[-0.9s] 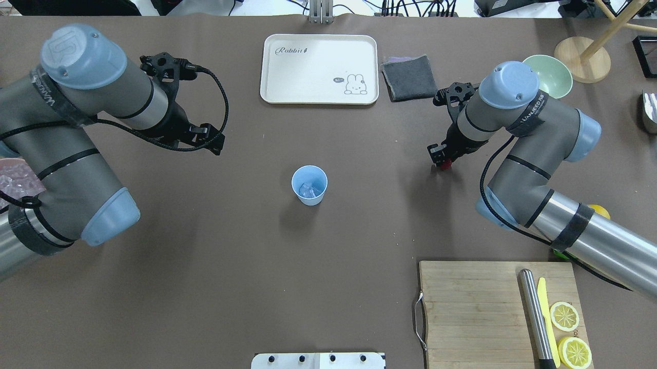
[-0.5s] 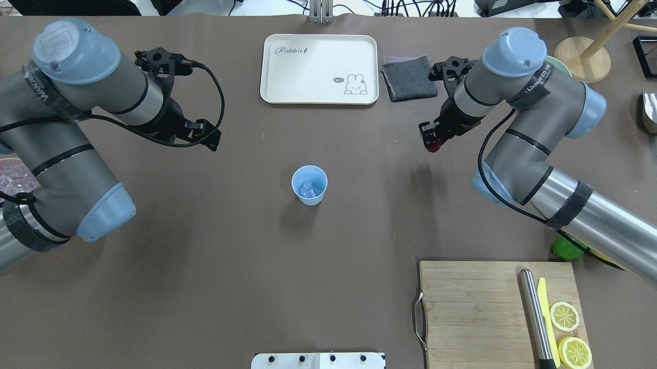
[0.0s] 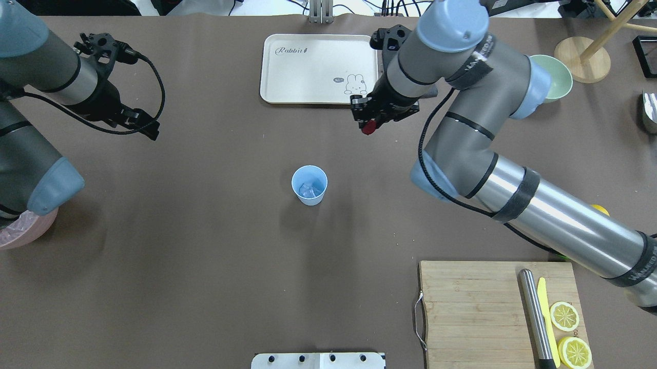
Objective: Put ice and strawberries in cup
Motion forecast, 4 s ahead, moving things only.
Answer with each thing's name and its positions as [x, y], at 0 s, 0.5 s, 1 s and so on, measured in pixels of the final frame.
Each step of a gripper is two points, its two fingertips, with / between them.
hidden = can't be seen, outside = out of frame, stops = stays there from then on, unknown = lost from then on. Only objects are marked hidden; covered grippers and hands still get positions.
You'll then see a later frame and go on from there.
red strawberry: [369, 127] [327, 159] [310, 173] [307, 186] stops
robot's left gripper: [120, 124]/[157, 135] [106, 123]/[142, 136] [105, 123]/[141, 136] [104, 123]/[140, 136] [77, 111]/[116, 122] outside/[19, 76] outside outside outside
robot's right gripper: [362, 126]/[376, 126] [310, 159]/[324, 159] [301, 173]/[315, 173] [296, 179]/[317, 178] [303, 163]/[346, 163] [453, 123]/[495, 120] [616, 117]/[656, 109] outside outside

